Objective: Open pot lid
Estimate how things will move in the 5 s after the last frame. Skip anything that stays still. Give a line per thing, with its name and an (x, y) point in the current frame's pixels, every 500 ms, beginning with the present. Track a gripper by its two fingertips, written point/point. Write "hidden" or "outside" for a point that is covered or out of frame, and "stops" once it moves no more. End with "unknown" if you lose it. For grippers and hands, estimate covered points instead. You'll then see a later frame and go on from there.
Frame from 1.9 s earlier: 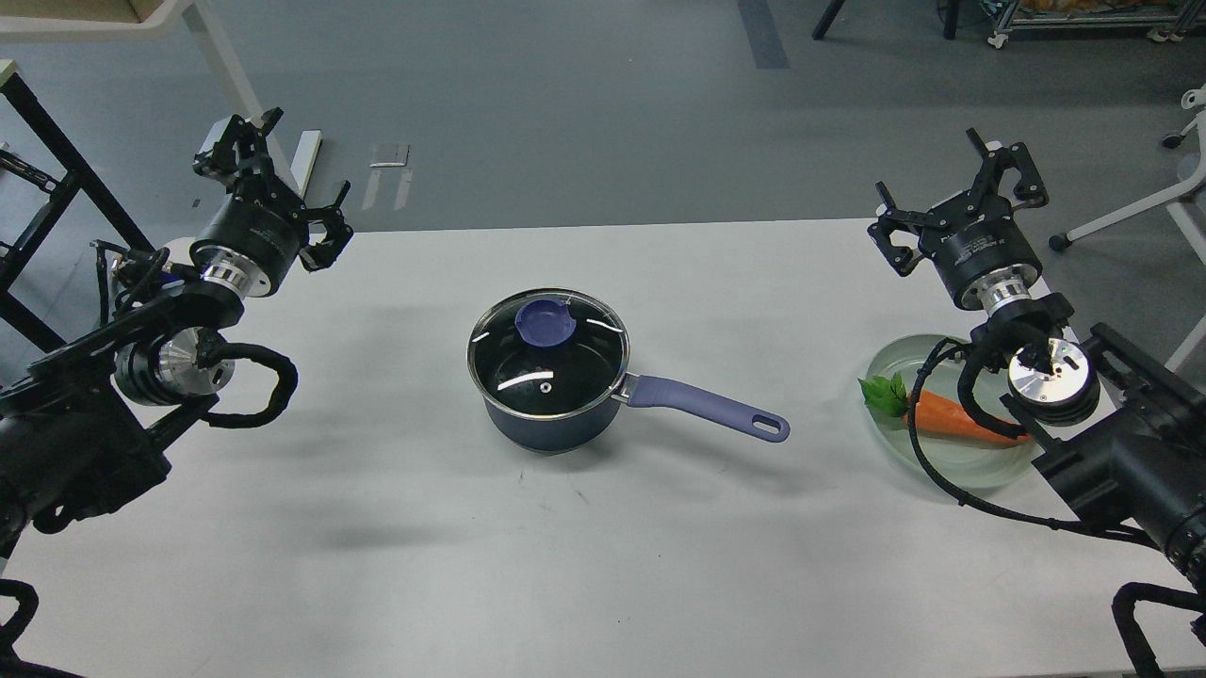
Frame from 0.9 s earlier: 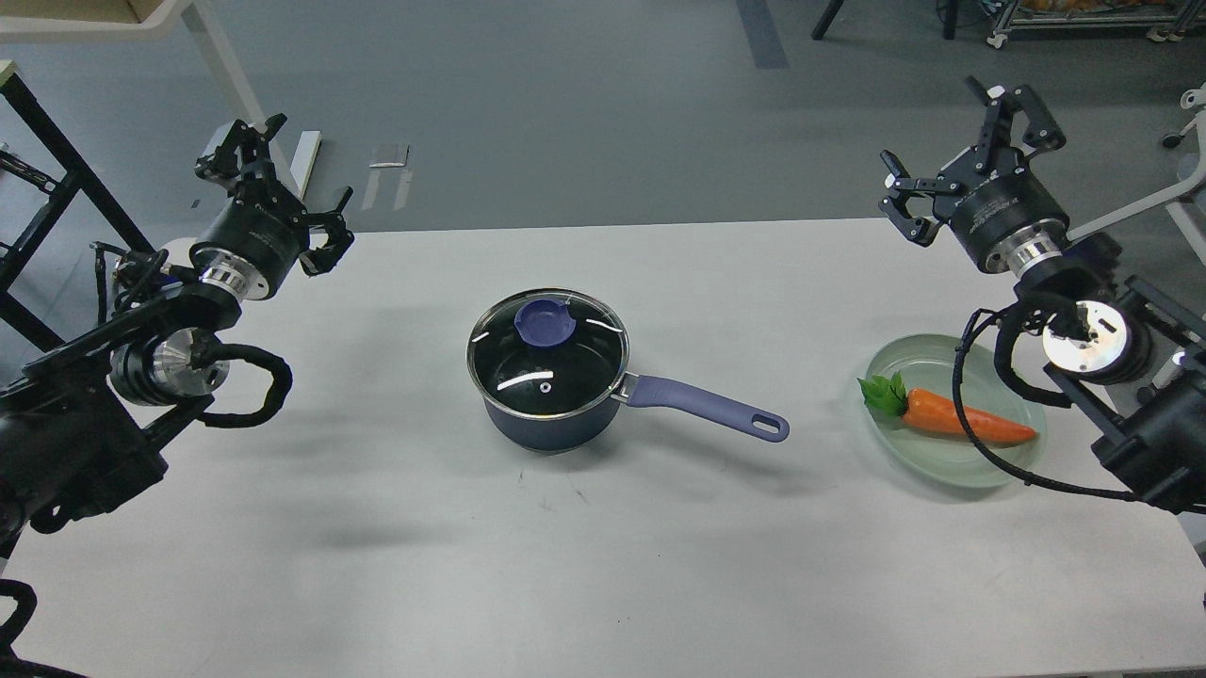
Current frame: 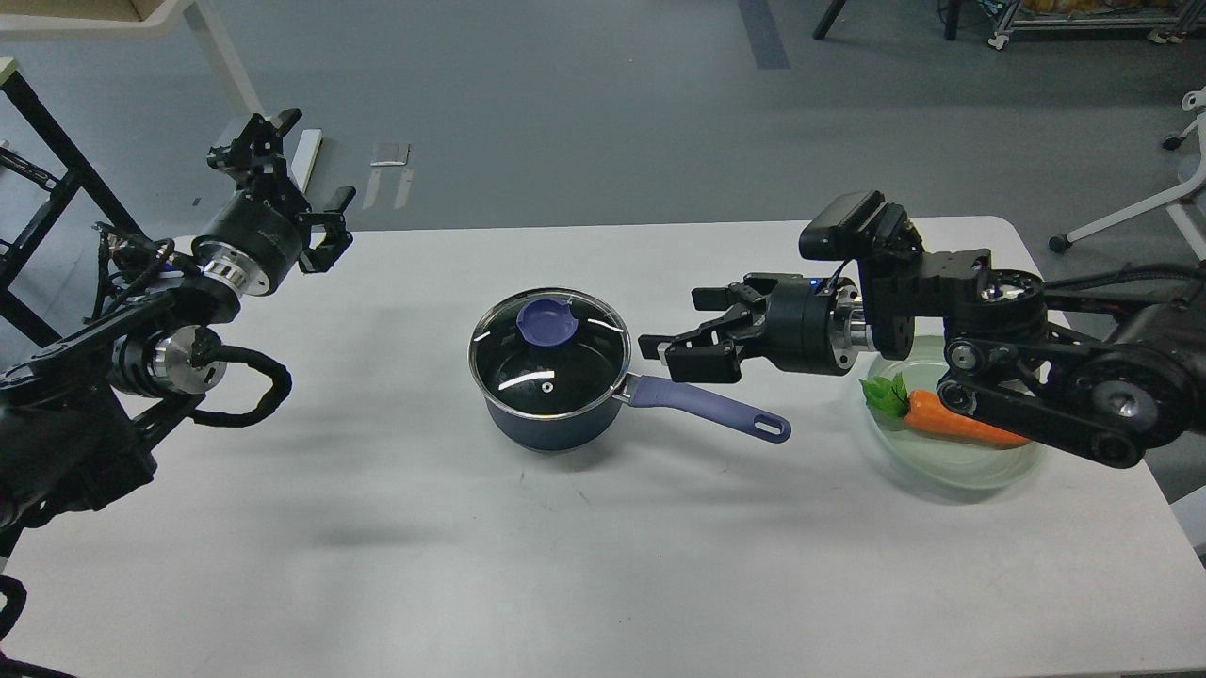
robot's left gripper: (289, 115)/(341, 185) (289, 115)/(341, 185) (279, 105)/(331, 176) (291, 102)/(340, 175) (443, 140)/(442, 204) (603, 321)/(554, 279) (588, 322)/(539, 272) (589, 324)/(553, 288) (579, 340)/(555, 313) (582, 344)/(554, 311) (575, 363)/(536, 318)
robot's right gripper: (646, 334)/(695, 295) (655, 433)/(685, 382) (659, 426)/(678, 392) (663, 418)/(674, 398) stops

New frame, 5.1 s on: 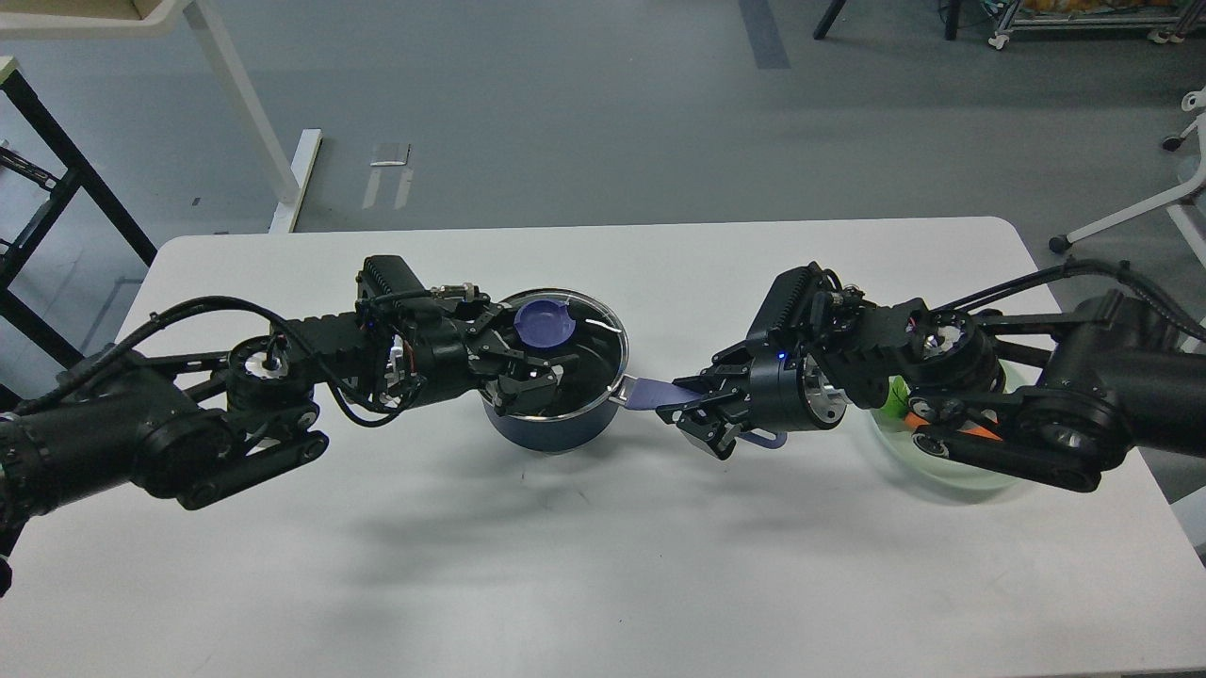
glass lid with blue knob: (548, 354) (548, 354) (538, 339) (460, 323) (317, 363) (304, 392) (311, 405) stops
robot's left gripper: (575, 363)/(537, 318) (577, 348)/(542, 308) (573, 340)/(548, 311) (495, 270)/(466, 245) (336, 336)/(304, 317) (324, 369)/(289, 350) (330, 377)/(275, 350) (311, 223)/(256, 229) (262, 66)/(260, 133) (289, 68)/(333, 143) (327, 108)/(375, 177)
robot's right gripper: (664, 412)/(674, 394) (661, 417)/(671, 399) (659, 419)/(670, 401) (658, 417)/(669, 398) (663, 418)/(673, 400) (663, 416)/(674, 397) (662, 422)/(677, 396) (652, 372)/(694, 318) (769, 125)/(812, 154) (995, 17)/(950, 105) (1041, 27)/(950, 92)

